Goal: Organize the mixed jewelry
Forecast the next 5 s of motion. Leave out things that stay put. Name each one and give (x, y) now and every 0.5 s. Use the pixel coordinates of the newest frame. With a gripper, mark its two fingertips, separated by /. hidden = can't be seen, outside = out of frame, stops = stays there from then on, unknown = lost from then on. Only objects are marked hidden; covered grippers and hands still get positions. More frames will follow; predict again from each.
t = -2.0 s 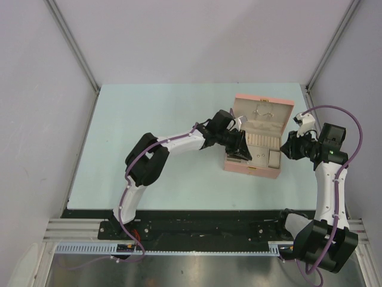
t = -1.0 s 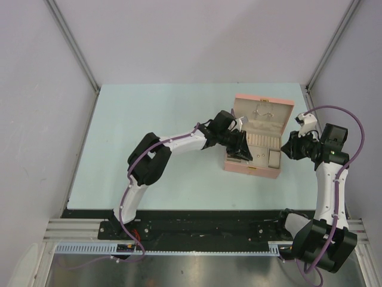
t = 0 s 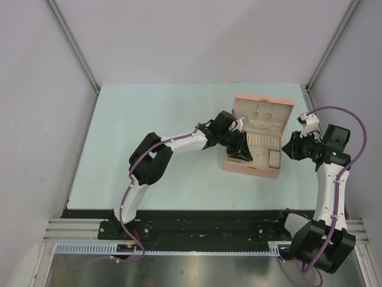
pink jewelry box: (258, 136) (258, 136) (258, 136) (258, 136) (258, 136) (258, 136) (258, 136) (257, 139) (255, 151) stops
robot's left gripper: (250, 160)/(252, 160) (250, 159)/(252, 159) (250, 152)/(253, 152) (235, 139)/(238, 140) (219, 126)/(227, 130) (224, 107)/(235, 115) (234, 106)/(242, 115) (240, 106)/(247, 116) (234, 116)/(240, 127) (231, 127)/(239, 137) (231, 129)/(239, 139)
robot's right gripper: (283, 148)/(286, 147) (283, 148)/(286, 147) (283, 148)/(286, 147) (282, 148)/(288, 146) (286, 142)/(296, 140) (284, 140)/(304, 138) (283, 140)/(304, 139) (283, 141)/(303, 140) stops

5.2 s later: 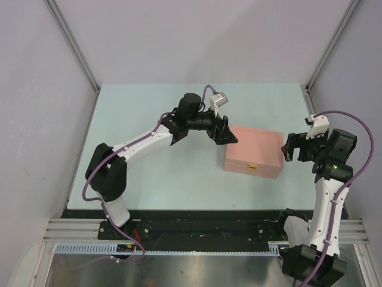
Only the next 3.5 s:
robot's left gripper: (229, 129)/(238, 140) (234, 135)/(244, 149) (242, 141)/(252, 157) (245, 142)/(255, 159) (242, 144)/(253, 161) (207, 110)/(223, 123) (157, 99)/(177, 105) (132, 91)/(155, 96)
robot's right gripper: (283, 148)/(304, 144) (282, 149)/(304, 145) (283, 149)/(305, 146) (284, 149)/(305, 146) (286, 149)/(308, 146) (289, 139)/(311, 138) (292, 117)/(315, 116) (285, 102)/(307, 100)

